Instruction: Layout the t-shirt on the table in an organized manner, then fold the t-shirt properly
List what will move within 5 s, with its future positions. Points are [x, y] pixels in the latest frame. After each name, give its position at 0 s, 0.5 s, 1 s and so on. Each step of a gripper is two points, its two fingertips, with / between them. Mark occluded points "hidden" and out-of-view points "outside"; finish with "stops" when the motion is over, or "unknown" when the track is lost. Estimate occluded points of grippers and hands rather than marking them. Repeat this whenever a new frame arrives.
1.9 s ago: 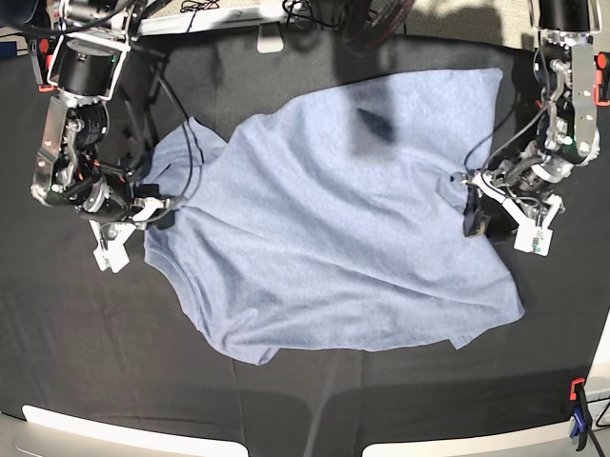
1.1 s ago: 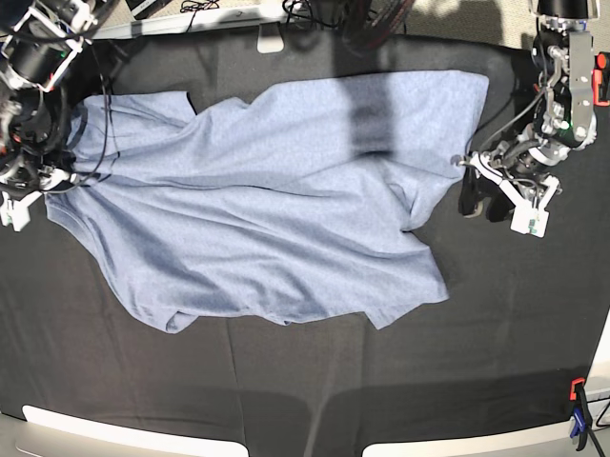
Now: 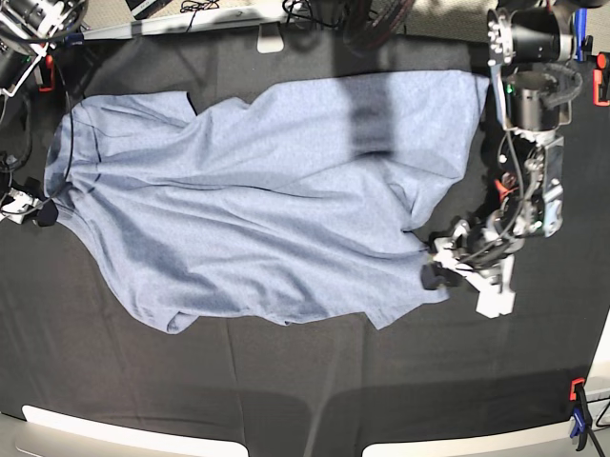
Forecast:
robot's left gripper: [435, 278]/[421, 279] [419, 285]/[419, 285] [470, 291]/[448, 293] [440, 275]/[424, 276] [370, 293]/[370, 293] [258, 235]/[244, 226] [294, 310]/[270, 293] [335, 300]/[312, 284] [323, 292]/[301, 276] [305, 270]/[303, 269] [309, 296]/[291, 283]
robot's right gripper: [52, 222]/[39, 217] [52, 222]/[39, 217] [52, 223]/[39, 217] [52, 223]/[39, 217] [51, 225]/[38, 220] [48, 241]/[35, 235] stops

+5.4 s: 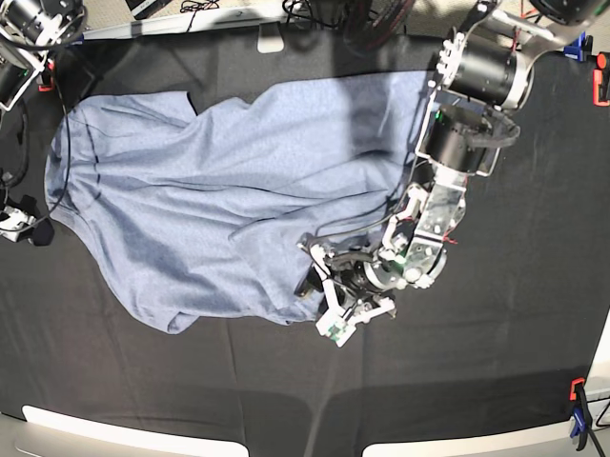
blue t-shirt: [260, 190] [260, 190] [260, 190] [272, 197] [297, 209] [309, 213] stops
robot's left gripper: [323, 304]/[304, 290] [322, 281]/[305, 268] [313, 268]/[306, 264] [394, 330]/[393, 330] [518, 338]/[518, 338] [542, 335]/[522, 331] [530, 318]/[514, 317] [532, 279]/[516, 279] [513, 145]/[498, 143] [486, 97]/[472, 95] [465, 85]/[452, 81]
robot's right gripper: [48, 241]/[35, 235] [48, 242]/[35, 236] [48, 241]/[35, 236] [48, 241]/[35, 235] [48, 241]/[35, 235] [48, 241]/[35, 235] [48, 241]/[35, 235] [58, 240]/[45, 234] stops

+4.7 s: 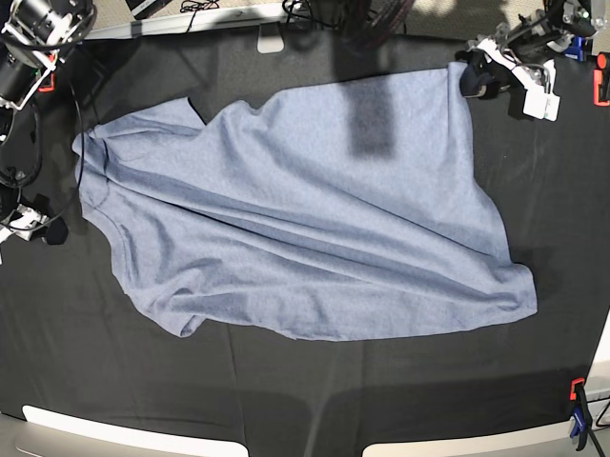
blue t-shirt: [309, 213] [309, 213] [309, 213] [309, 213] [315, 199] [318, 197] [321, 195] stops
robot's left gripper: [471, 88]/[458, 84] [461, 94]/[449, 90] [464, 90]/[451, 85] [445, 81]/[444, 81] [527, 94]/[526, 94] [548, 80]/[547, 80] [561, 91]/[540, 94] [554, 131]/[536, 130] [525, 160]/[506, 157] [501, 163]/[482, 158] [502, 163]/[482, 159]
robot's right gripper: [61, 240]/[48, 234] [61, 240]/[48, 234] [61, 240]/[48, 234] [61, 240]/[48, 234] [61, 240]/[48, 234] [61, 240]/[48, 234] [96, 270]/[81, 267] [143, 337]/[124, 338] [159, 328]/[141, 325] [183, 299]/[172, 298] [183, 300]/[181, 301]

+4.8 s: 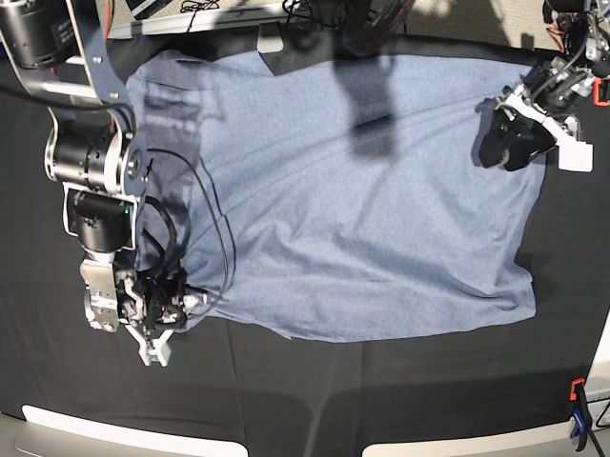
blue t-shirt: [324, 192] [326, 191] [335, 184] [343, 176] stops
robot's right gripper: [180, 296]/[179, 296] [193, 301]/[191, 301] [210, 239]/[209, 240] [268, 193]/[255, 201] [239, 270]/[215, 280] [246, 260]/[225, 262] [262, 275]/[259, 275] [225, 356]/[222, 357] [245, 348]/[228, 350] [253, 319]/[233, 322] [258, 278]/[239, 281]

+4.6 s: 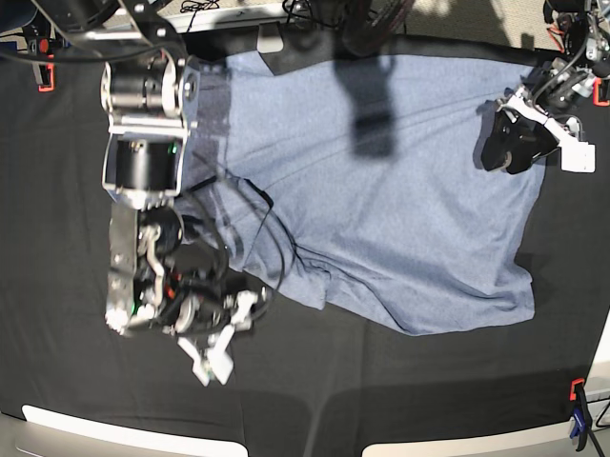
blue t-shirt: [343, 176] [343, 176] [343, 176] [343, 176] [331, 189] [318, 202] [306, 215] stops
robot's right gripper: [254, 312]/[234, 316] [256, 267]/[237, 270] [241, 276]/[222, 278] [247, 262]/[229, 261] [224, 314]/[222, 314] [222, 386]/[221, 387] [181, 424]/[180, 424] [197, 421]/[167, 428] [207, 400]/[188, 402] [215, 344]/[194, 350] [191, 237]/[169, 244]

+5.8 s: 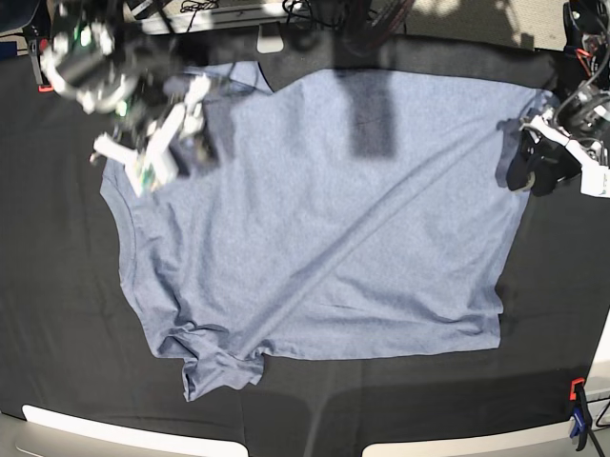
robot's right gripper: [213, 163]/[189, 175] [184, 75]/[166, 95] [159, 56]/[145, 76] [182, 62]/[172, 81] [171, 154]/[169, 156] [166, 178]/[143, 195] [174, 192]/[150, 211] [173, 131]/[150, 149] [188, 105]/[164, 114] [205, 98]/[180, 103] [191, 90]/[168, 97]

